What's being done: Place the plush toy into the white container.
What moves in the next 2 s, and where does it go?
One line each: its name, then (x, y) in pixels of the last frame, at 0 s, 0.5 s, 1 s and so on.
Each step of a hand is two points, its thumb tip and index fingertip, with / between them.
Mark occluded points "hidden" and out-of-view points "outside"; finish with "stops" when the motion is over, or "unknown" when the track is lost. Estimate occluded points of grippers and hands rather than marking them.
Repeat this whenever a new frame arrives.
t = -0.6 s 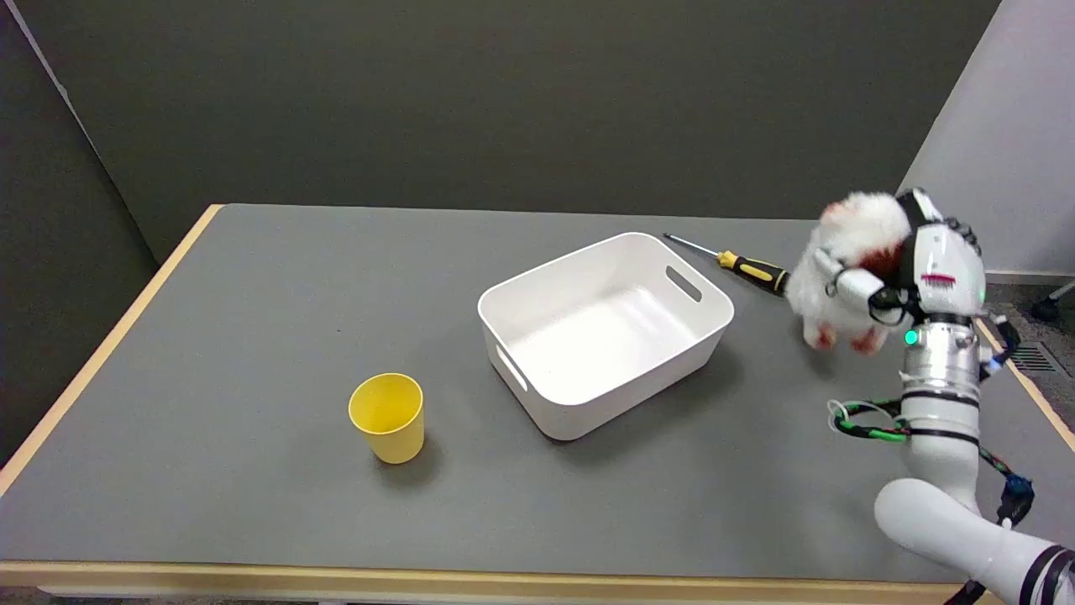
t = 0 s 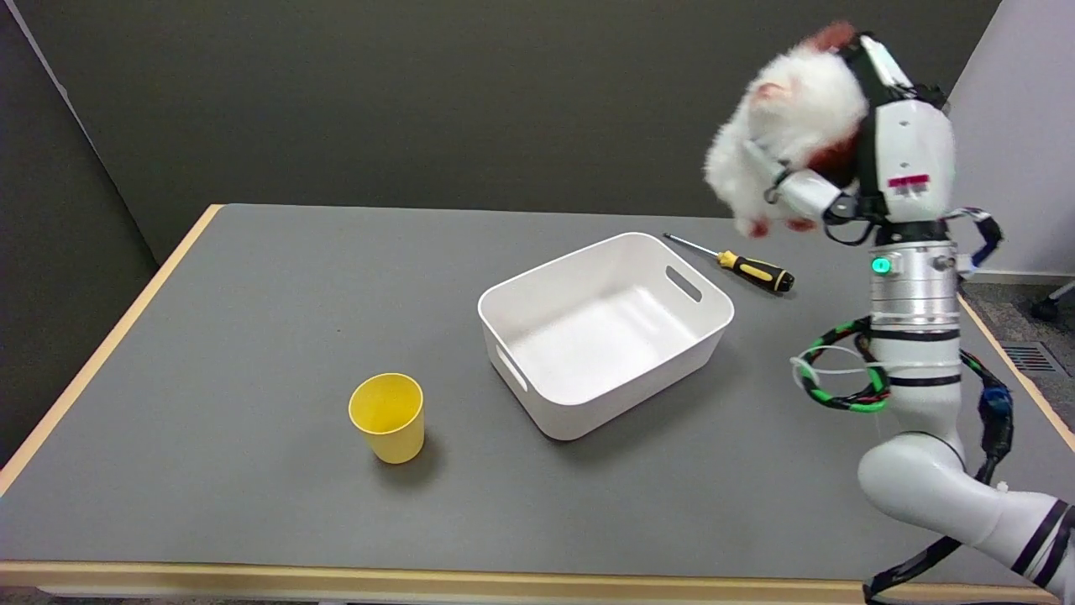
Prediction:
white and reddish plush toy: (789, 133) (638, 174) (591, 224) (599, 284) (586, 336)
white robot hand: (749, 148)/(843, 44) (603, 189)/(673, 85) (563, 234)/(630, 133) (590, 262)/(655, 160) (608, 266)/(674, 143)

